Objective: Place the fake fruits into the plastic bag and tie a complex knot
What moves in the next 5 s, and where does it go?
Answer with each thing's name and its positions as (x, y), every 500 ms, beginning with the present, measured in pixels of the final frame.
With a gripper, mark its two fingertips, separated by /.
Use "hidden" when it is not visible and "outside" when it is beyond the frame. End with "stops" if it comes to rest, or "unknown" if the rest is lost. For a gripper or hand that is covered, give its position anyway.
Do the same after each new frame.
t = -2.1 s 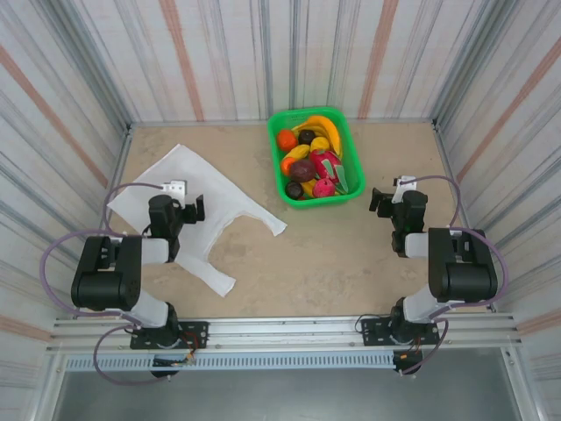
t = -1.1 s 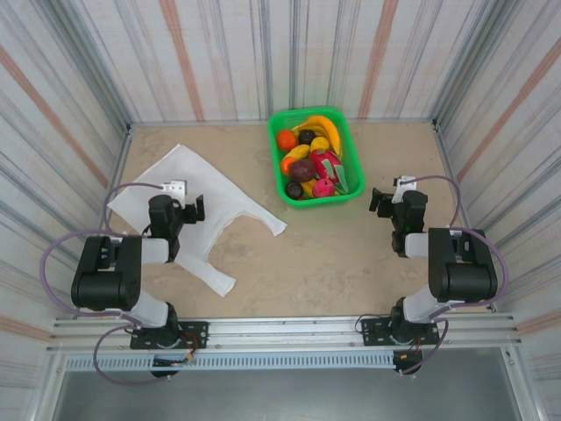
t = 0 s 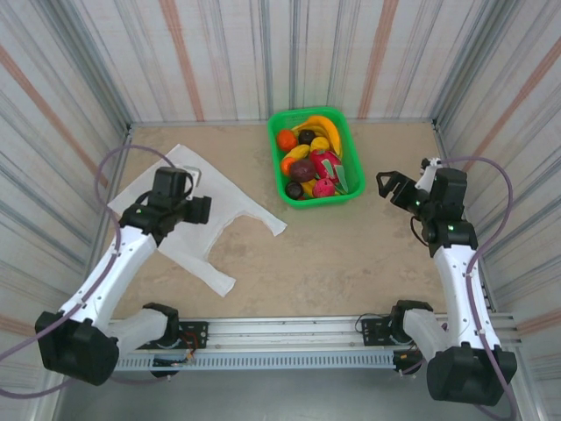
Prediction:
white plastic bag: (187, 210) (187, 210) (187, 210) (182, 208) (192, 202) (208, 204) (219, 213) (231, 215) (238, 219) (245, 221) (251, 222)
robot's left gripper: (176, 198)/(206, 204) (197, 217)/(219, 225) (204, 221)/(223, 230) (207, 216)/(218, 222) (208, 198)/(208, 198) (205, 172)/(205, 172) (218, 174)/(218, 174) (222, 174)/(222, 174) (223, 184)/(242, 187) (230, 212)/(257, 214) (233, 220)/(260, 218)
robot's right gripper: (379, 176)/(403, 188) (371, 180)/(395, 192) (370, 179)/(394, 191) (369, 181)/(393, 193) (364, 183)/(387, 194) (317, 214)/(336, 213) (269, 217)/(288, 209) (256, 186)/(270, 185) (266, 186)/(266, 186) stops

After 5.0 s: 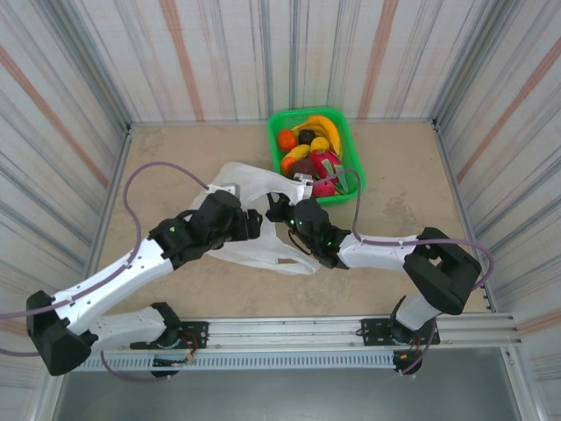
white plastic bag: (251, 222) (248, 224) (241, 227) (240, 226) (241, 224) (235, 220) (232, 213) (236, 209) stops
robot's left gripper: (233, 221)/(260, 218) (237, 213)/(256, 210) (228, 196)/(228, 196) (226, 199)/(226, 199) (232, 194)/(232, 194) (223, 191)/(223, 191) (217, 187)/(217, 187) stops
robot's right gripper: (268, 189)/(268, 189) (268, 190)/(268, 190) (284, 195)/(284, 195) (286, 197)/(291, 197) (294, 211)/(316, 201) (309, 217)/(329, 202) (320, 180)/(346, 175) (306, 186)/(316, 160) (298, 182)/(302, 155) (297, 185)/(301, 163) (300, 178)/(304, 160)

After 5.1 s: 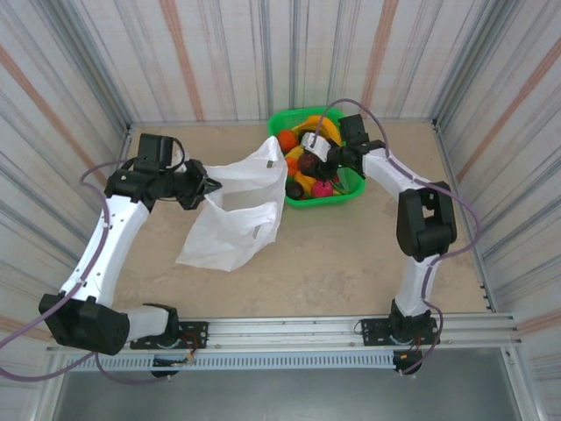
white plastic bag: (236, 209) (240, 211) (245, 213) (252, 217) (255, 216) (256, 216) (255, 216) (254, 216) (252, 218) stops
dark maroon round fruit: (309, 163) (318, 173) (298, 185) (260, 198) hidden hidden (244, 207) stops
robot's left gripper: (220, 186)/(220, 186) (225, 187)/(225, 187) (234, 187)/(235, 187) (248, 190)/(248, 189) (250, 187)/(250, 186) (251, 188)/(251, 187) (251, 188)/(251, 188) (250, 188)/(250, 187) (248, 189)/(248, 188) (243, 188)/(243, 188) (243, 188)/(243, 188)
robot's right gripper: (303, 172)/(309, 155) (313, 176)/(327, 160) (279, 204)/(290, 188) (251, 207)/(262, 194) (253, 217)/(267, 202) (254, 221)/(271, 202) (257, 218)/(276, 198) (274, 227)/(292, 203) (301, 228)/(323, 205) (328, 205)/(354, 195) (325, 177)/(353, 172)

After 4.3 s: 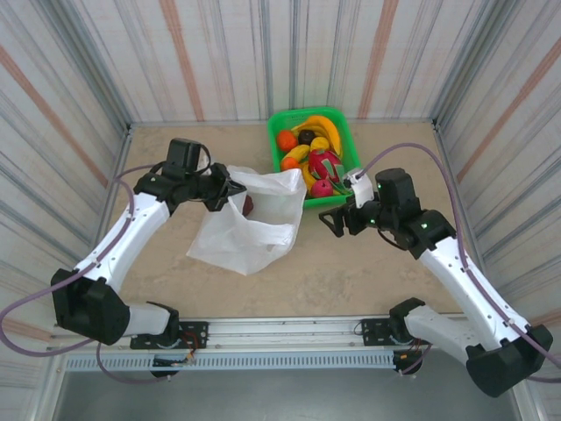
pink dragon fruit with green leaves: (326, 168) (326, 168) (326, 168) (326, 168) (326, 168) (324, 167) (324, 167) (320, 164) (316, 161) (322, 160) (322, 162)
robot's right gripper: (321, 216)/(346, 201) (325, 187)/(353, 182) (320, 166)/(347, 162) (314, 161)/(341, 158) (311, 165)/(338, 161) (311, 164)/(337, 158) (311, 165)/(336, 159) (309, 163)/(335, 158) (311, 148)/(336, 144) (311, 148)/(337, 144) (311, 154)/(338, 150)

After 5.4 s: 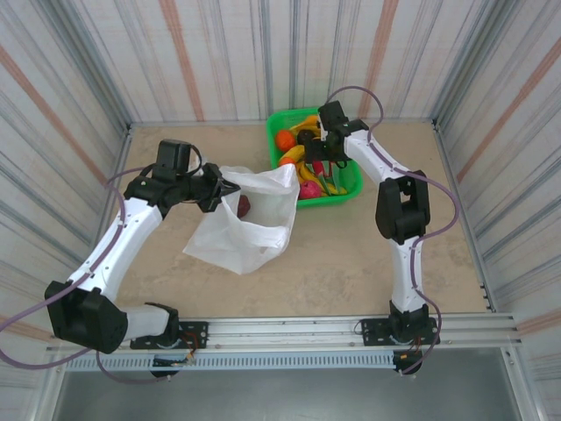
pink dragon fruit with green leaves: (322, 162) (320, 161) (319, 161) (326, 170) (335, 182) (339, 186) (337, 180) (336, 175) stops
green plastic basket: (314, 157) (312, 155) (311, 154) (318, 163) (327, 176) (330, 180) (330, 179) (329, 176) stops
robot's right gripper: (308, 158)/(335, 155) (303, 155)/(330, 153) (302, 158)/(328, 154) (311, 175)/(337, 171) (324, 190)/(353, 184) (328, 194)/(357, 188) (324, 188)/(352, 184) (322, 179)/(350, 174) (329, 174)/(354, 171) (327, 168)/(356, 163) (320, 166)/(349, 166)

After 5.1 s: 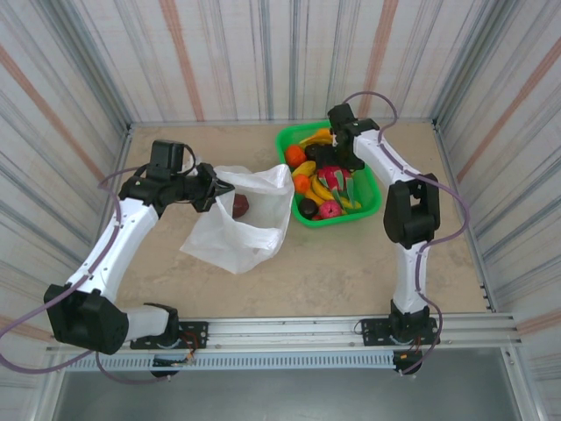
pink dragon fruit with green leaves: (334, 175) (333, 176) (333, 177) (332, 179) (331, 180) (333, 178) (341, 170) (344, 172) (317, 196) (270, 189) (260, 196)
robot's right gripper: (319, 166)/(348, 166) (317, 168)/(346, 167) (316, 175)/(343, 170) (315, 181)/(342, 172) (316, 182)/(342, 173) (316, 181)/(342, 172) (325, 165)/(353, 162) (338, 169)/(364, 167) (308, 207)/(327, 195) (262, 194)/(279, 175) (255, 213)/(271, 195)

